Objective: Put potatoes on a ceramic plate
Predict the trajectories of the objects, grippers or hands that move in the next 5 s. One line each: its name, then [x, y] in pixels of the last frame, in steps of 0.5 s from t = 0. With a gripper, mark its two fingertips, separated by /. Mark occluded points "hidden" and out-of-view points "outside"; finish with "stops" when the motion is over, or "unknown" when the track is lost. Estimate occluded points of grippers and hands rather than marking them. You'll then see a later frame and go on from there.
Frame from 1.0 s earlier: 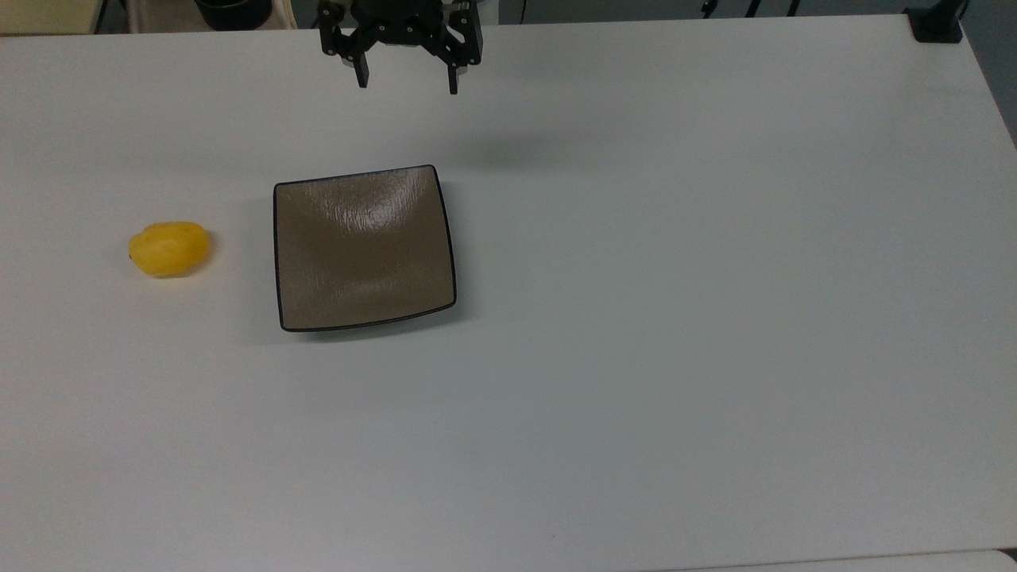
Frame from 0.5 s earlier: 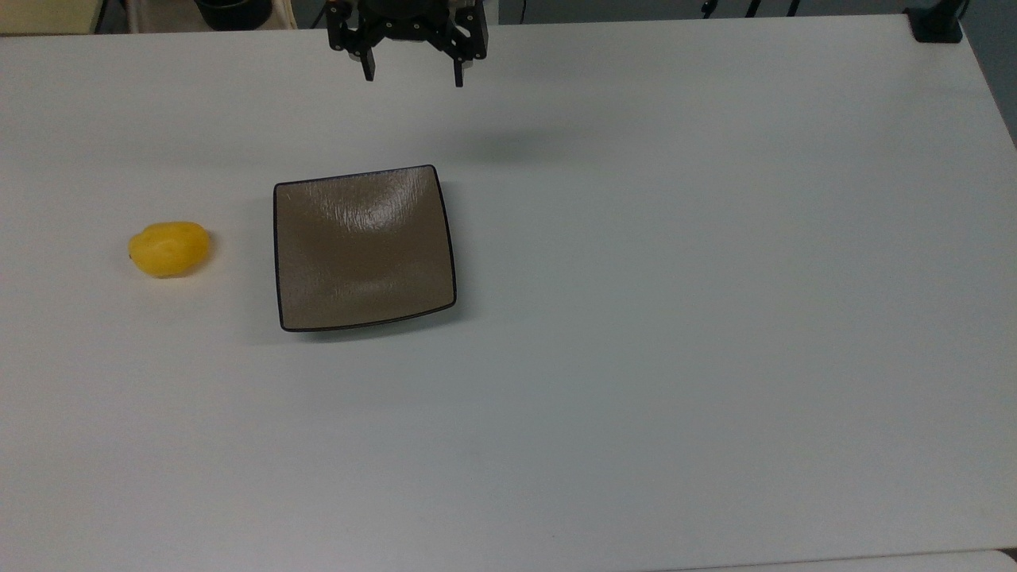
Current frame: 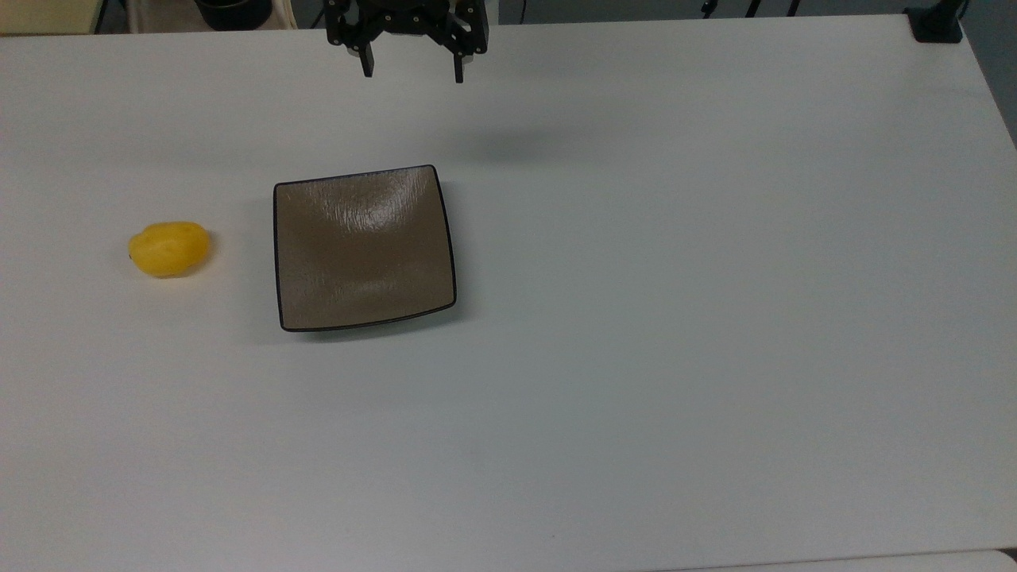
yellow potato: [170, 249] [170, 249] [170, 249] [170, 249] [170, 249] [170, 249] [170, 249] [164, 249] [148, 246] [137, 249] [182, 265]
gripper: [372, 71]/[455, 77] [348, 70]/[431, 78] [263, 91]/[339, 112] [188, 117]/[241, 156] [130, 155]/[144, 206] [133, 188]/[144, 239] [150, 209]/[161, 260] [161, 229]/[171, 267] [145, 232]/[153, 269] [123, 233]/[128, 271] [181, 255]/[191, 292]

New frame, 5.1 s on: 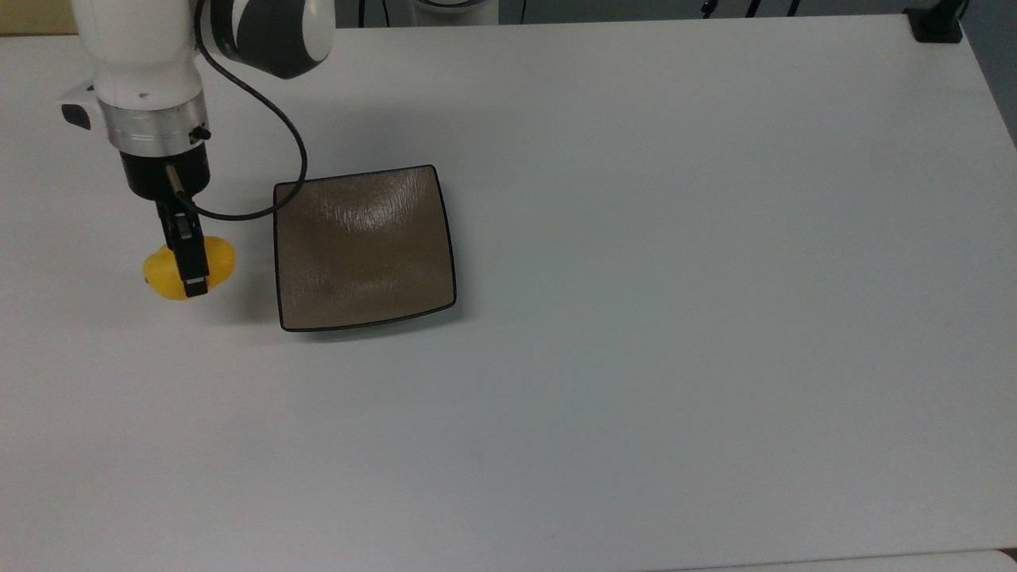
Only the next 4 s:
yellow potato: [189, 267] [264, 282] [340, 267] [385, 223] stops
gripper: [187, 257]/[198, 294] [257, 274]/[275, 309] [280, 271]/[305, 314] [279, 262]/[308, 309] [289, 222]/[340, 265] [316, 153]/[389, 178] [358, 96]/[438, 107] [385, 65]/[467, 71] [386, 58]/[469, 57]

